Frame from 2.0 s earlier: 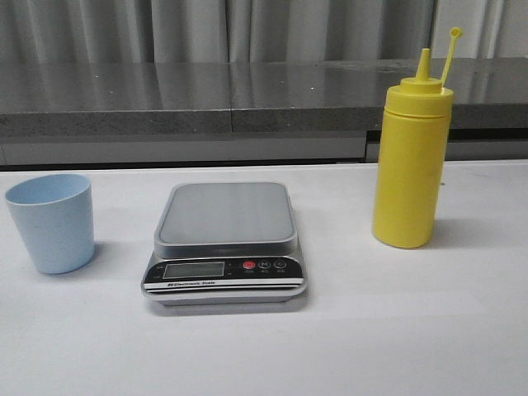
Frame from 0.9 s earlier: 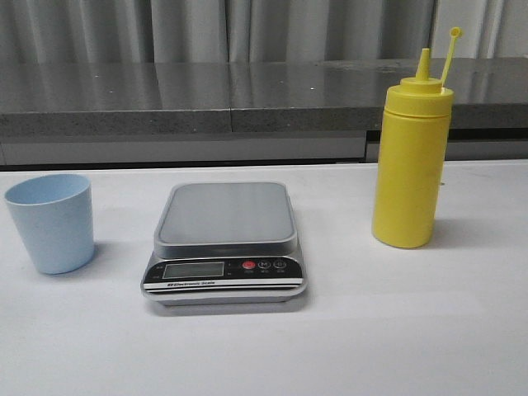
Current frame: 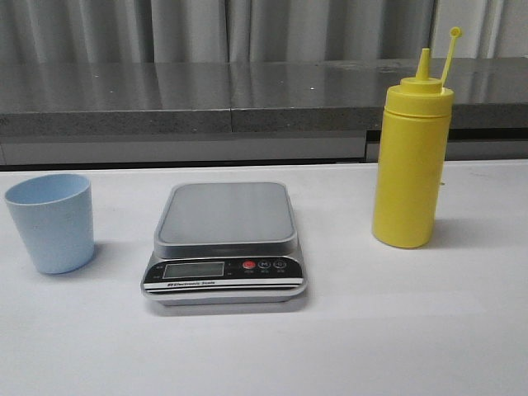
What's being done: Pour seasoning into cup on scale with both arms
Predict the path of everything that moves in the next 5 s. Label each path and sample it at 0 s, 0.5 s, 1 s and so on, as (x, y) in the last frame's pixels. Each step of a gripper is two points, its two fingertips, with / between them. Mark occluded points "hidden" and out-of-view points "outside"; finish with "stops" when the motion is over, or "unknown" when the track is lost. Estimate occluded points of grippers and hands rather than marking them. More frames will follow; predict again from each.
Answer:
light blue cup: (53, 223) (53, 223) (53, 223) (53, 223) (53, 223) (53, 223) (53, 223) (54, 222) (60, 209) (89, 160) (148, 133)
robot's left gripper: outside outside outside outside outside/(3, 136) outside/(26, 180) (2, 198)/(42, 196) (12, 199)/(41, 198) (23, 198)/(30, 198) (36, 128)/(42, 128) (137, 90)/(142, 90)

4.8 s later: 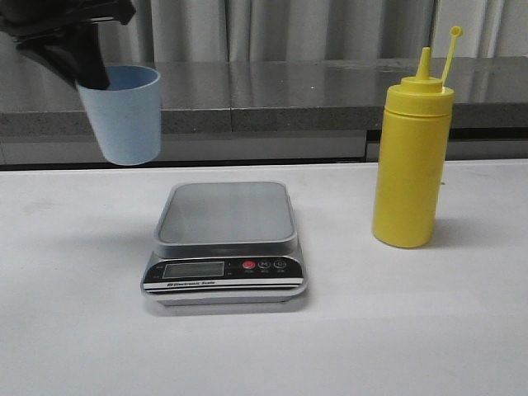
light blue cup: (123, 114) (185, 163) (208, 183) stops
robot's left gripper: (90, 83)/(95, 83) (177, 129)/(182, 129) (178, 152)/(198, 153) (174, 123)/(200, 124) (85, 25)/(107, 24) outside outside outside outside outside outside

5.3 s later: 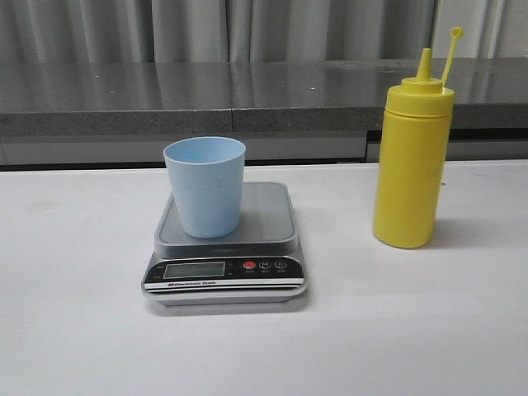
yellow squeeze bottle: (412, 158) (412, 158) (412, 158) (412, 158) (412, 158) (412, 158) (412, 158) (412, 158) (415, 145) (419, 124) (423, 102)
robot's right gripper: outside outside outside (447, 131)/(516, 129) (412, 151)/(472, 149) (396, 144)/(453, 141) (381, 125)/(436, 121) (371, 137)/(424, 133) (375, 137)/(419, 134) (376, 137)/(418, 134) (380, 92)/(421, 76)

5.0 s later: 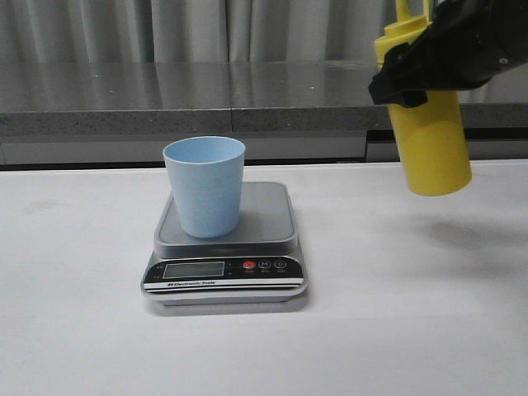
yellow squeeze bottle: (423, 102) (403, 85) (398, 84) (367, 77) (347, 72) (348, 67) (349, 61) (360, 67) (375, 94) (368, 131) (363, 153)
robot's right gripper: (380, 92)/(421, 76) (360, 97)/(384, 60) (364, 106)/(373, 61) (343, 103)/(342, 53) (304, 99)/(291, 48) (283, 64)/(258, 13) (296, 102)/(303, 52) (319, 59)/(354, 27) (335, 49)/(377, 36) (332, 104)/(371, 99) (332, 137)/(370, 134)

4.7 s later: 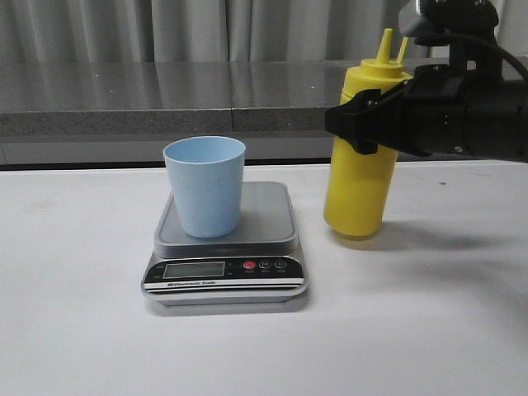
yellow squeeze bottle: (365, 145) (362, 158) (353, 160) stops
robot's right gripper: (333, 122)/(371, 119) (332, 137)/(369, 134) (329, 145)/(374, 137) (376, 142)/(424, 131) (515, 59)/(519, 58) outside outside outside outside outside outside

